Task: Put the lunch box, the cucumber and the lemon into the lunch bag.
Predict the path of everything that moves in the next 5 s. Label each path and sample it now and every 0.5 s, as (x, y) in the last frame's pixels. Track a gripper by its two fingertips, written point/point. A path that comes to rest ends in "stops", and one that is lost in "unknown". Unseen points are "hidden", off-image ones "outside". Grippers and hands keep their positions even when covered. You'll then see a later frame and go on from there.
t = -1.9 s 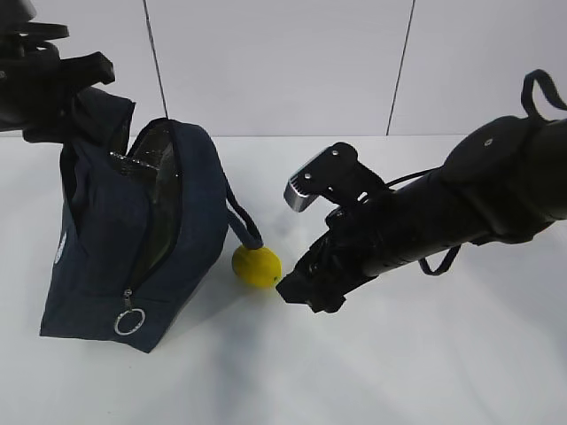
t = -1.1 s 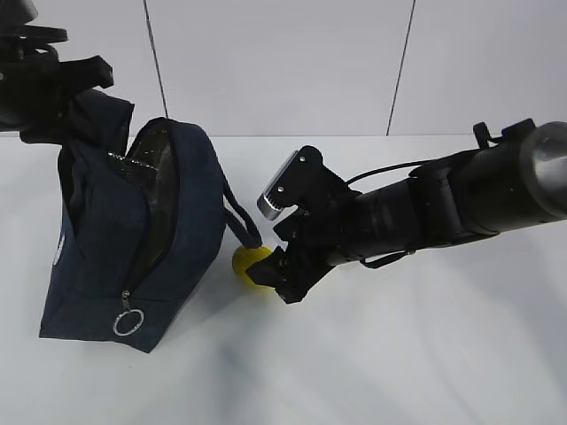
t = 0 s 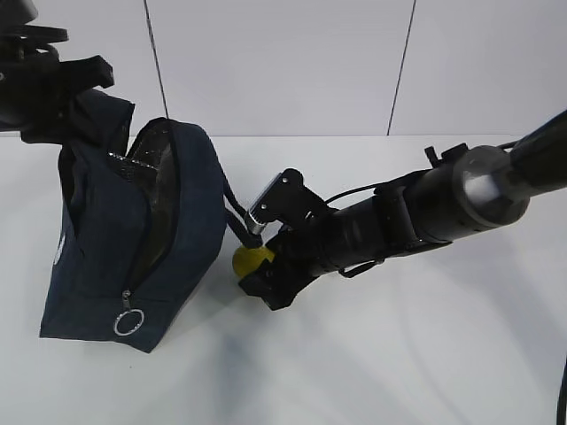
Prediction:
yellow lemon: (256, 265) (270, 260) (284, 256) (298, 239) (315, 163) (265, 147) (180, 124) (152, 131) (149, 183) (150, 242) (147, 248)
robot's right gripper: (243, 288)/(264, 253) (246, 282)/(262, 256) (251, 273)/(268, 250) (287, 264)/(307, 239) (300, 191)/(328, 171) (245, 182)/(272, 163) (164, 151)/(195, 134) (141, 165)/(170, 147) (124, 173)/(154, 153) (121, 183)/(161, 155) (176, 143)/(209, 137)

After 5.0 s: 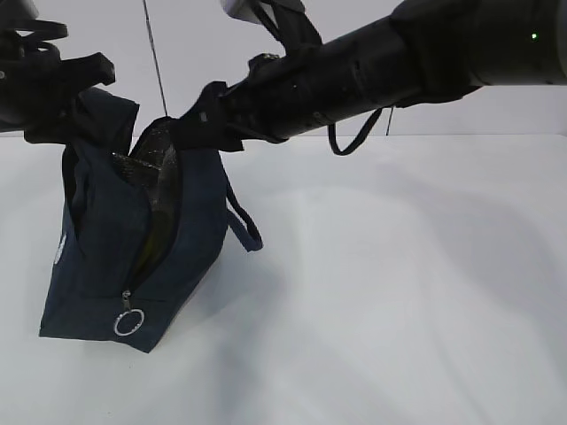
navy lunch bag: (135, 226) (135, 226) (135, 226) (136, 226) (139, 225) (176, 224) (218, 222) (260, 221) (302, 219) (309, 219) (311, 220)
robot's left gripper: (104, 139)/(104, 139) (104, 139)/(104, 139) (104, 139)/(104, 139) (105, 139)/(105, 139) (109, 143)/(109, 143) (143, 152)/(143, 152) (192, 157)/(192, 157) (226, 126)/(226, 126) (261, 149)/(261, 149) (266, 143)/(266, 143) (252, 142)/(280, 132)
robot's right gripper: (176, 143)/(209, 137) (206, 168)/(239, 162) (201, 174)/(234, 172) (197, 191)/(215, 192) (190, 183)/(198, 183) (207, 172)/(207, 172) (270, 164)/(271, 163) (307, 147)/(307, 147) (338, 158)/(339, 158) (336, 155)/(337, 155) (322, 158)/(353, 151)

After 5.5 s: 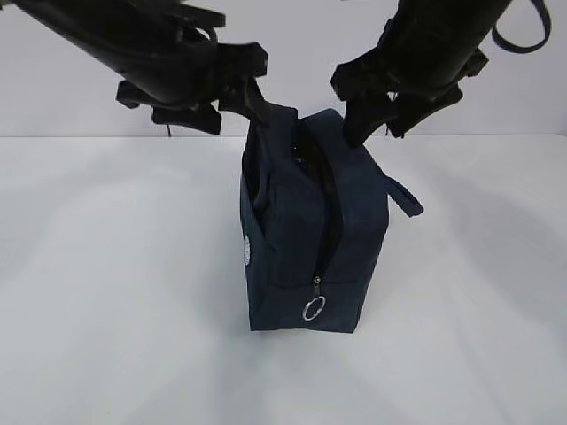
navy lunch bag: (312, 221) (320, 218) (328, 215) stops
robot's left gripper: (227, 124)/(266, 115) (162, 117)/(207, 115) (77, 97)/(126, 98) outside/(17, 202) outside outside outside outside outside outside outside
robot's right gripper: (346, 141)/(383, 130) (380, 96)/(422, 85) (475, 173)/(519, 154) (548, 250)/outside outside outside outside (537, 349)/outside (471, 345)/(510, 321) (387, 373)/(424, 346) (357, 365)/(395, 341)

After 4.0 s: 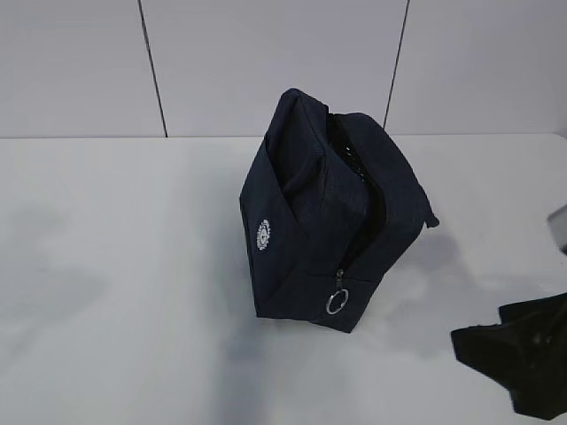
robot's right gripper: (462, 347)/(501, 323) (381, 376)/(419, 348) (359, 365)/(397, 342) (378, 349)/(416, 329) (383, 362)/(418, 334) (343, 360)/(377, 333) (327, 335)/(362, 315) (324, 309)/(360, 291) (315, 313)/(351, 296) (305, 308)/(341, 295) (322, 301)/(336, 297)

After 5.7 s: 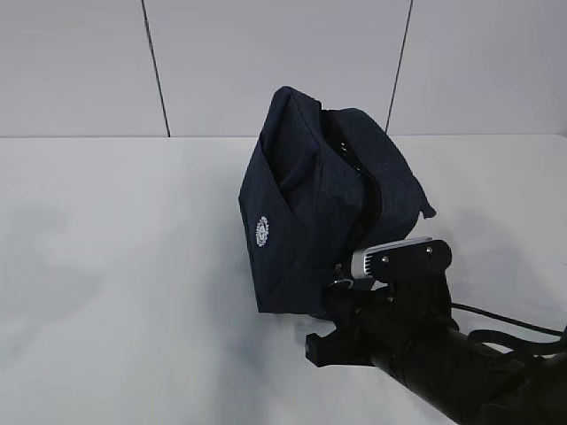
navy lunch bag: (326, 209) (326, 209) (326, 209) (326, 209) (322, 197) (319, 194) (312, 188) stops
robot's right gripper: (326, 300)/(327, 300) (315, 305)/(327, 301) (308, 314)/(341, 305) (314, 310)/(348, 303) (314, 280)/(348, 278) (320, 274)/(342, 274) (322, 281)/(323, 281) (316, 290)/(317, 290) (315, 292)/(316, 292) (313, 273)/(313, 273) (313, 272)/(314, 272)

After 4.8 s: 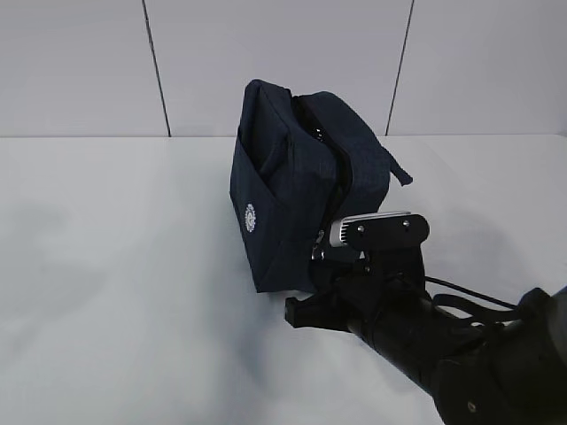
navy lunch bag: (307, 188) (307, 188) (307, 188) (307, 188) (307, 188) (307, 188) (307, 188) (307, 188) (304, 190) (302, 194) (302, 202)
robot's right gripper: (313, 272)/(313, 272) (314, 274)/(314, 274) (312, 272)/(316, 271) (312, 269)/(317, 268) (317, 277)/(317, 277) (314, 272)/(315, 272) (313, 272)/(314, 271) (314, 272)/(314, 272) (308, 291)/(309, 291) (313, 303)/(313, 303) (294, 309)/(295, 308)

